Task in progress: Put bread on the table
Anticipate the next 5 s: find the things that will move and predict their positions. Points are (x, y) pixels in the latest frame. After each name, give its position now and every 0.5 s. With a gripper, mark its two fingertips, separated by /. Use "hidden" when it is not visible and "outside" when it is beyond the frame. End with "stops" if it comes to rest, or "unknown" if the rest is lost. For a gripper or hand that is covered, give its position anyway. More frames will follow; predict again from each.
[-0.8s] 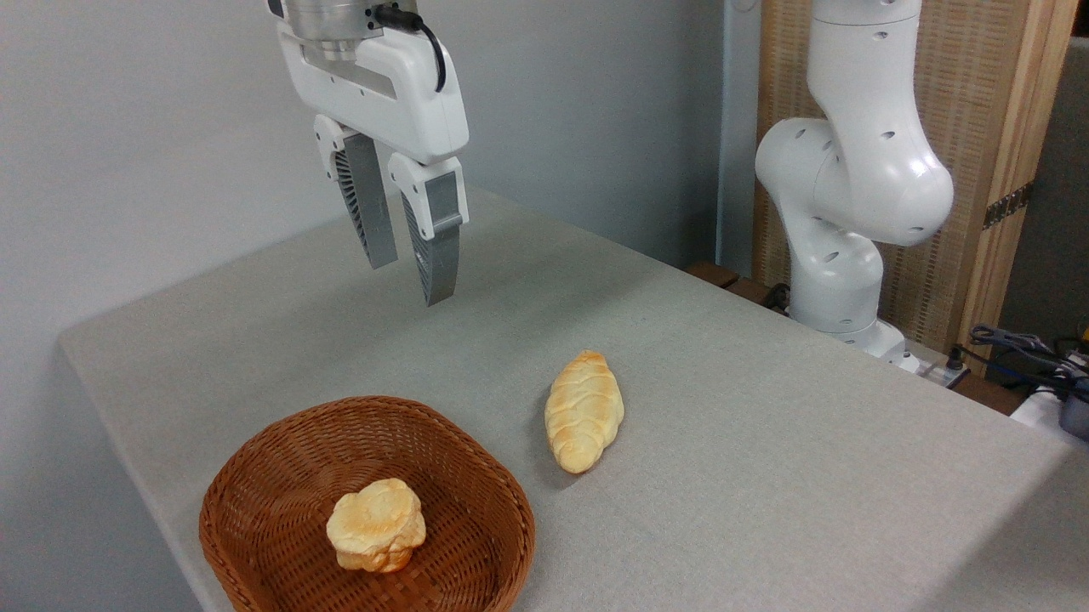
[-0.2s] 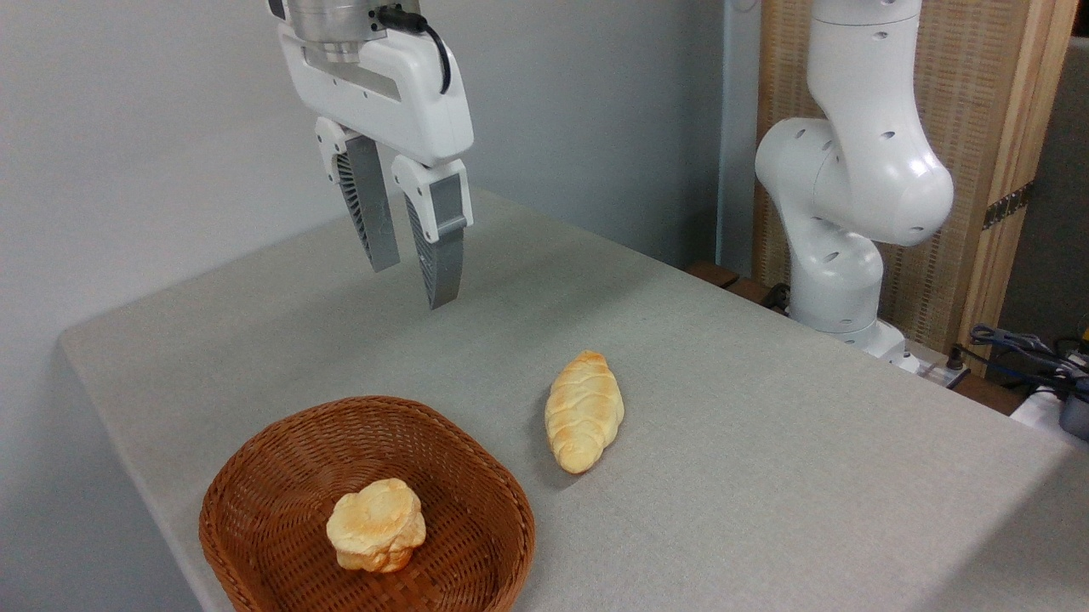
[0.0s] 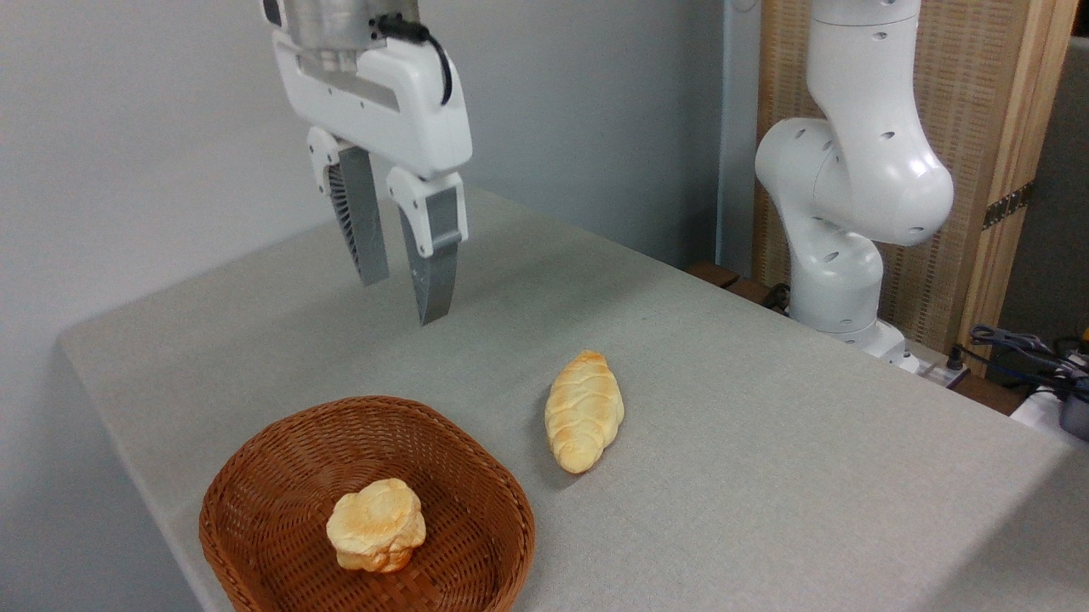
round golden bread roll: (376, 524) (376, 524) (372, 520) (362, 520) (341, 516) (371, 450) (485, 311) (491, 353) (490, 384) (483, 394) (483, 394)
robot gripper: (374, 282)/(434, 321) (352, 437)/(410, 483) (359, 479)/(415, 527) (364, 506)/(412, 549) (357, 499)/(392, 532) (386, 435)/(419, 464) (502, 301)/(526, 325) (504, 302)/(530, 330) (469, 281)/(504, 315) (404, 257)/(453, 296) (388, 270)/(442, 311)

